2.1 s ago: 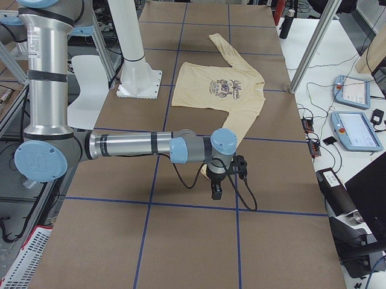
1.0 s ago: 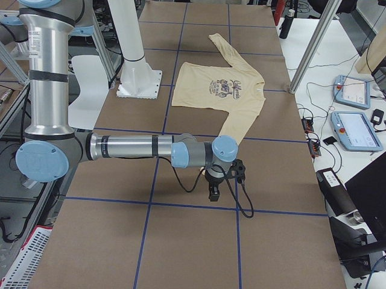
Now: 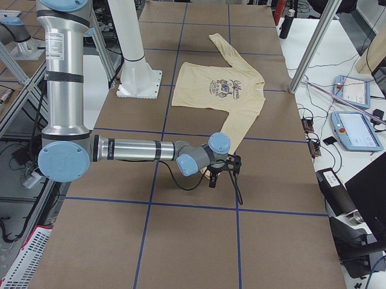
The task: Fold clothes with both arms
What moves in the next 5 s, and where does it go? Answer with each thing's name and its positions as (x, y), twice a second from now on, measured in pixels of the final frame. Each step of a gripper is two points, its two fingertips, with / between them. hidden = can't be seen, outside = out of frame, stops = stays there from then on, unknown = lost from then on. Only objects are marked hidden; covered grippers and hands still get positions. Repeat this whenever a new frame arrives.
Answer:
robot's right gripper: (215, 168)/(212, 184) (216, 169)/(212, 184) (215, 171)/(211, 186) (215, 170)/(211, 184) (214, 174)/(211, 184) (214, 177)/(214, 177) (221, 157)/(221, 157) (233, 104)/(233, 105) (240, 66)/(240, 67) (241, 55)/(241, 55) (240, 55)/(240, 55)

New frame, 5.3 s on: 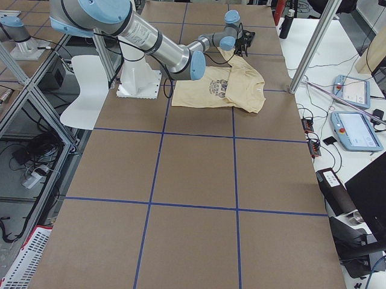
robot's left gripper: outside/(217, 1) (218, 6)/(215, 10) (219, 20)/(216, 23) (219, 29)/(217, 32) (217, 32)/(216, 35) (217, 33)/(215, 35) (217, 33)/(216, 35) (217, 33)/(216, 36) (217, 34)/(216, 36) (217, 35)/(217, 35) (222, 34)/(222, 34)
robot's right gripper: (244, 51)/(241, 56) (245, 47)/(239, 58) (236, 73)/(229, 85) (232, 87)/(225, 99) (231, 89)/(224, 101) (231, 89)/(224, 101) (230, 89)/(223, 101) (229, 89)/(222, 101) (229, 89)/(222, 101) (229, 89)/(222, 101) (229, 92)/(222, 104)

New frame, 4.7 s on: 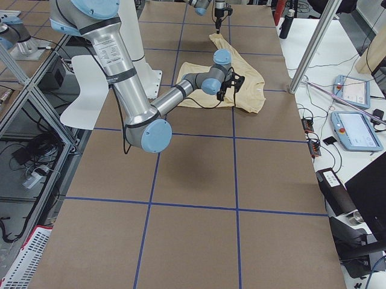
robot's left gripper: (218, 35)/(218, 35) (223, 36)/(223, 36) (228, 56)/(228, 56) (240, 61)/(240, 61) (237, 75)/(237, 75) (235, 80)/(236, 80) (229, 73)/(235, 73) (221, 55)/(224, 55) stops
robot's right gripper: (229, 88)/(223, 100) (229, 96)/(223, 109) (228, 115)/(223, 129) (226, 122)/(222, 136) (226, 121)/(222, 135) (226, 122)/(222, 136) (220, 113)/(214, 126) (199, 98)/(191, 109) (186, 96)/(176, 106) (181, 97)/(171, 105) (179, 99)/(170, 106)

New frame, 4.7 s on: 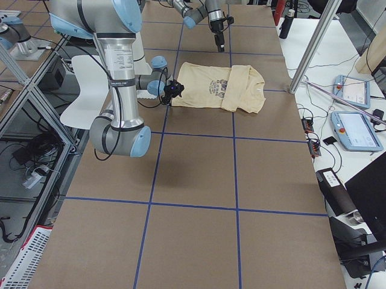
robot's left gripper: (221, 53)/(223, 53) (221, 54)/(223, 54) (221, 54)/(223, 54) (221, 54)/(223, 54) (221, 54)/(223, 54) (215, 56)/(217, 57) (194, 62)/(198, 65) (183, 64)/(186, 68) (180, 64)/(183, 68) stops
robot's right gripper: (180, 98)/(171, 106) (179, 99)/(170, 106) (177, 100)/(170, 106) (176, 102)/(172, 105) (174, 104)/(174, 104) (171, 101)/(171, 101) (167, 102)/(167, 103) stops

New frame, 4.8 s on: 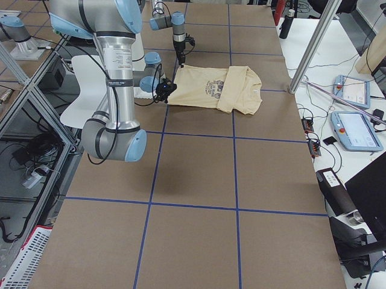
yellow long-sleeve shirt: (217, 89) (214, 87) (211, 85) (210, 85) (217, 86) (223, 87) (226, 88) (227, 88) stops
robot's left gripper: (180, 65)/(183, 69) (181, 66)/(181, 66) (176, 60)/(177, 60) (170, 56)/(170, 56) (186, 52)/(186, 52) (212, 52)/(212, 52) (225, 51)/(226, 51) (233, 58)/(233, 58) (238, 62)/(238, 62) (239, 62)/(239, 62) (244, 56)/(246, 56)
robot's right gripper: (166, 103)/(166, 103) (167, 103)/(166, 103) (166, 101)/(166, 101) (162, 96)/(162, 97) (180, 91)/(180, 91) (212, 95)/(212, 95) (233, 95)/(232, 95) (241, 97)/(241, 97) (244, 103)/(244, 103) (246, 103)/(246, 104) (252, 92)/(246, 100)

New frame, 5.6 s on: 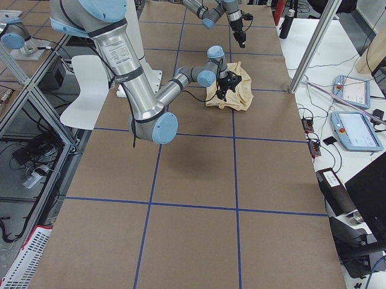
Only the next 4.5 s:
yellow long-sleeve shirt: (229, 87) (229, 87) (229, 87) (229, 87) (229, 87) (230, 86) (222, 91) (211, 93) (200, 95) (192, 96)
robot's left gripper: (242, 48)/(244, 49) (239, 45)/(240, 45) (239, 42)/(240, 43) (241, 41)/(242, 42) (240, 41)/(241, 42) (240, 41)/(241, 41) (235, 39)/(236, 40) (227, 36)/(227, 36) (212, 42)/(214, 42) (199, 56)/(201, 58)
robot's right gripper: (234, 93)/(226, 101) (227, 95)/(218, 103) (221, 95)/(212, 104) (213, 99)/(205, 107) (210, 102)/(205, 107) (207, 103)/(207, 104) (193, 101)/(193, 101) (160, 95)/(160, 95) (155, 93)/(148, 97) (181, 84)/(170, 92)

